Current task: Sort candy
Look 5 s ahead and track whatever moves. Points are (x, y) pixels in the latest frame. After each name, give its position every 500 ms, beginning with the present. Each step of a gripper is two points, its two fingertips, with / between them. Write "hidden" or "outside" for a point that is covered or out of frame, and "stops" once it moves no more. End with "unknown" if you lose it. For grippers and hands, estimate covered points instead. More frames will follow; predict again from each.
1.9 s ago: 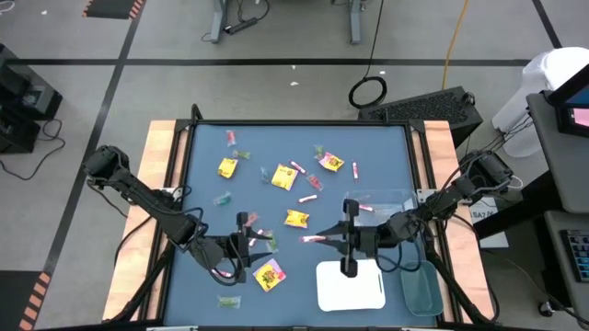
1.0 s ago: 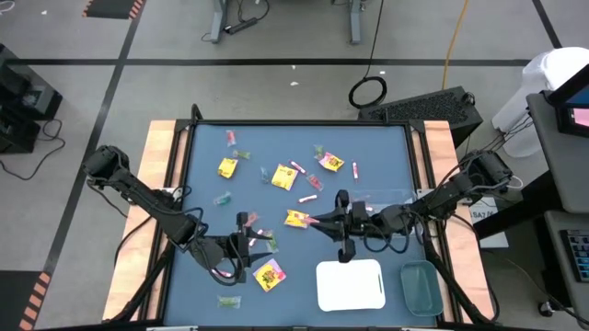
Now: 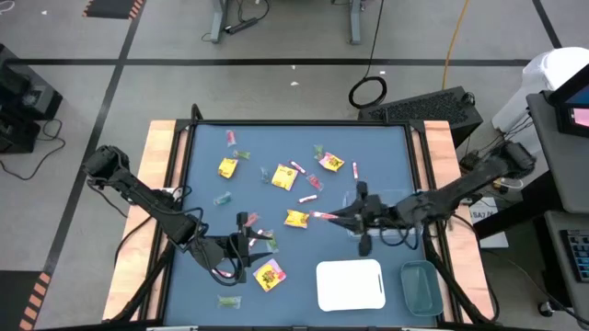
pink candy stick: (325, 215) (365, 207) (373, 209) (372, 215) (378, 221) hidden hidden (380, 222) stops
robot's left gripper: (272, 240)/(272, 253) (272, 240)/(272, 254) (271, 240)/(271, 253) (269, 239)/(269, 252) (268, 239)/(268, 252) (254, 236)/(257, 248) (256, 236)/(260, 246) (256, 234)/(261, 243) (257, 234)/(262, 243) (254, 229)/(260, 238) (252, 230)/(256, 237)
robot's right gripper: (331, 219)/(331, 216) (368, 210)/(369, 207) (373, 212)/(374, 209) (372, 217)/(373, 214) (370, 222)/(375, 215) (357, 223)/(361, 215) (343, 236)/(346, 226) (340, 240)/(343, 230) stops

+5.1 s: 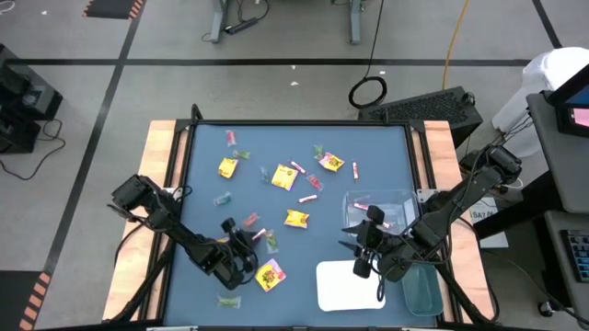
pink candy stick: (258, 235) (257, 232) (266, 232) (274, 242) (275, 246) (275, 246) (275, 246) (277, 244) (297, 250) (318, 240) (326, 238)
robot's left gripper: (253, 232)/(256, 237) (255, 231)/(257, 234) (265, 226)/(266, 229) (277, 242)/(277, 247) (277, 244)/(277, 248) (277, 244)/(277, 248) (277, 244)/(277, 248) (277, 245)/(278, 256) (268, 238)/(268, 256) stops
robot's right gripper: (339, 241)/(342, 231) (335, 244)/(337, 234) (310, 255)/(312, 244) (287, 248)/(291, 230) (282, 249)/(283, 235) (282, 248)/(282, 241) (282, 245)/(282, 243) (282, 246)/(282, 243) (304, 251)/(304, 248) (334, 237)/(335, 234) (331, 231)/(332, 228)

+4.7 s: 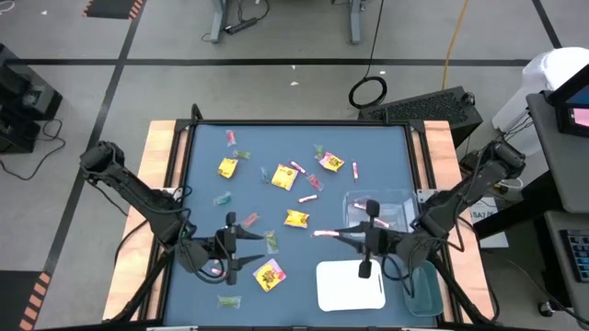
pink candy stick: (326, 234) (325, 242) (325, 250) (325, 258) (325, 251) (325, 230) (328, 211) (331, 211) (342, 211) (354, 212) (366, 214)
robot's left gripper: (263, 239)/(264, 256) (263, 237)/(264, 254) (263, 237)/(264, 254) (263, 237)/(264, 254) (263, 237)/(264, 254) (263, 237)/(264, 254) (263, 237)/(264, 254) (263, 237)/(264, 254) (263, 237)/(264, 254) (263, 236)/(264, 253) (267, 226)/(269, 242)
robot's right gripper: (334, 234)/(334, 231) (332, 229)/(332, 226) (332, 242)/(332, 238) (334, 257)/(333, 253) (333, 256)/(333, 253) (333, 223)/(334, 220) (334, 215)/(335, 212) (338, 220)/(339, 217) (350, 219)/(351, 216) (361, 211)/(362, 208) (375, 221)/(376, 219)

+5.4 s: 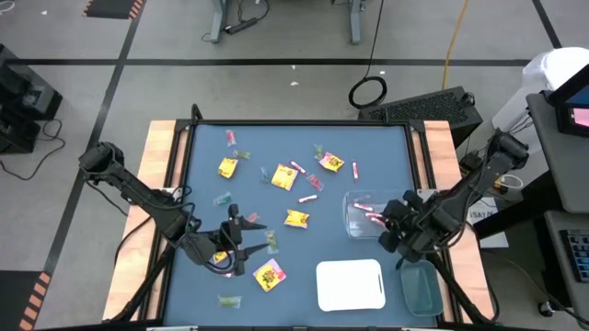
robot's left gripper: (267, 228)/(269, 244) (267, 228)/(269, 244) (269, 227)/(272, 243) (272, 220)/(275, 236) (274, 216)/(277, 232) (274, 215)/(277, 231) (272, 208)/(276, 224) (274, 201)/(277, 216) (274, 199)/(278, 214) (274, 200)/(278, 215) (273, 205)/(277, 220)
robot's right gripper: (379, 217)/(380, 215) (379, 215)/(381, 213) (379, 221)/(384, 215) (363, 226)/(367, 218) (330, 216)/(333, 207) (312, 200)/(314, 192) (306, 199)/(305, 191) (308, 198)/(308, 190) (310, 201)/(310, 194) (310, 198)/(310, 197) (300, 210)/(300, 209)

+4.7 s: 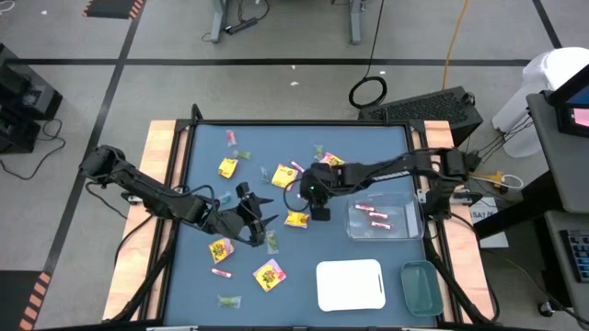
pink candy stick: (306, 195) (294, 212) (287, 218) (288, 222) (287, 224) (282, 222) (260, 211) (252, 205) (254, 218) (256, 217) (258, 213)
robot's left gripper: (273, 201)/(278, 216) (273, 207)/(277, 222) (286, 214)/(288, 229) (287, 220)/(288, 228) (288, 224)/(288, 228) (281, 219)/(281, 224) (259, 208)/(259, 213) (252, 203)/(252, 209) (254, 219)/(254, 224) (253, 198)/(254, 204) (255, 206)/(256, 211)
robot's right gripper: (308, 198)/(308, 196) (295, 217)/(295, 215) (288, 220)/(288, 218) (289, 224)/(289, 221) (289, 226)/(290, 219) (289, 227)/(291, 215) (290, 225)/(292, 213) (289, 223)/(292, 210) (290, 223)/(292, 211) (290, 216)/(293, 204) (278, 220)/(280, 207)

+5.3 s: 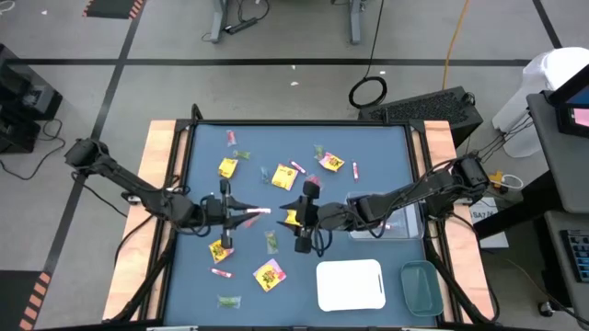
pink candy stick: (259, 211) (265, 211) (271, 212) (277, 212) (279, 215) (305, 218) (351, 215) (370, 215) (370, 217) hidden hidden
robot's left gripper: (259, 208)/(259, 213) (271, 208)/(271, 213) (276, 212)/(276, 217) (276, 211)/(276, 216) (275, 204)/(276, 222) (267, 204)/(267, 228) (267, 204)/(267, 228) (267, 206)/(267, 229) (267, 207)/(267, 230) (267, 208)/(266, 232) (266, 211)/(265, 235)
robot's right gripper: (277, 221)/(280, 208) (277, 215)/(279, 203) (277, 213)/(279, 206) (278, 213)/(278, 211) (279, 216)/(280, 213) (303, 219)/(303, 217) (356, 218)/(356, 216) (370, 209)/(371, 207) (377, 216)/(378, 214) (379, 221)/(380, 217) (380, 225)/(383, 219)

